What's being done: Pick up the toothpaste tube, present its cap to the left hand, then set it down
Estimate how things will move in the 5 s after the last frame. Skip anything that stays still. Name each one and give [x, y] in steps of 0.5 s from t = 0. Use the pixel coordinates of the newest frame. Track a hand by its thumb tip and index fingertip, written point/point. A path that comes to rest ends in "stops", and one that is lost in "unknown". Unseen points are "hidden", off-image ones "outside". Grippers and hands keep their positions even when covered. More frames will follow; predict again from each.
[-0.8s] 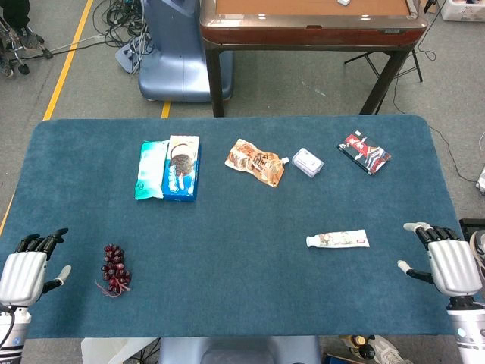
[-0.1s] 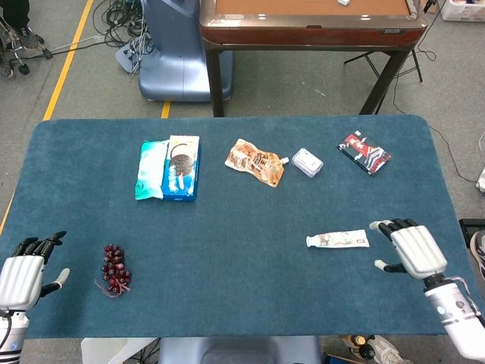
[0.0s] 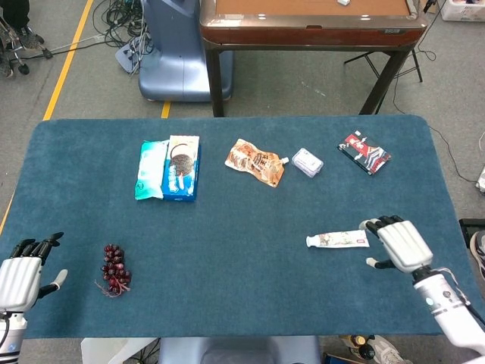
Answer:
white toothpaste tube: [338, 240] [338, 240] [338, 240] [338, 240] [337, 242] [332, 241] [325, 238] [317, 233] [307, 231] [291, 233] [271, 235]
left robot hand: [65, 271]/[63, 234] [56, 275]/[52, 237] [55, 276]/[52, 239] [53, 277]/[48, 239] [53, 276]/[48, 238] [71, 267]/[72, 229] [94, 259]/[103, 223] [117, 257]/[134, 225] [142, 261]/[172, 237] [169, 262]/[208, 247] [185, 260]/[222, 249]
right robot hand: [368, 260]/[360, 227] [344, 254]/[336, 228] [336, 252]/[329, 229] [331, 251]/[324, 231] [330, 251]/[326, 234] [322, 247]/[317, 231] [312, 244]/[306, 228] [305, 240]/[297, 225] [297, 239]/[288, 225] [284, 243]/[273, 229] [265, 245]/[253, 231]

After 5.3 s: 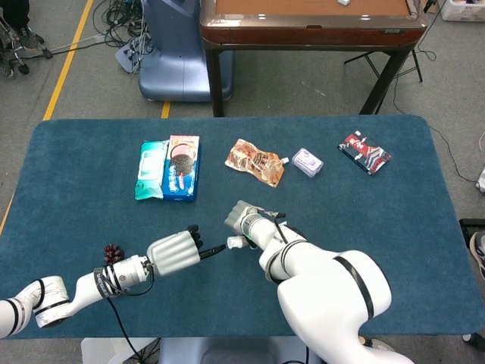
white toothpaste tube: [258, 237] [250, 237] [248, 238] [247, 239] [249, 240] [252, 240] [266, 237] [287, 233] [279, 234] stops
left robot hand: [189, 258]/[225, 246] [189, 258]/[224, 246] [188, 258]/[223, 246] [187, 257]/[222, 244] [188, 254]/[221, 241] [186, 251]/[217, 238] [172, 251]/[203, 234] [152, 252]/[183, 229] [144, 249]/[174, 226] [121, 243]/[149, 206] [95, 237]/[100, 200]
right robot hand: [252, 246]/[240, 233] [244, 247]/[233, 233] [242, 248]/[231, 233] [241, 249]/[230, 234] [244, 250]/[232, 234] [246, 250]/[233, 234] [259, 247]/[247, 231] [281, 242]/[269, 227] [279, 235]/[261, 218] [296, 221]/[271, 180] [357, 219]/[355, 197]

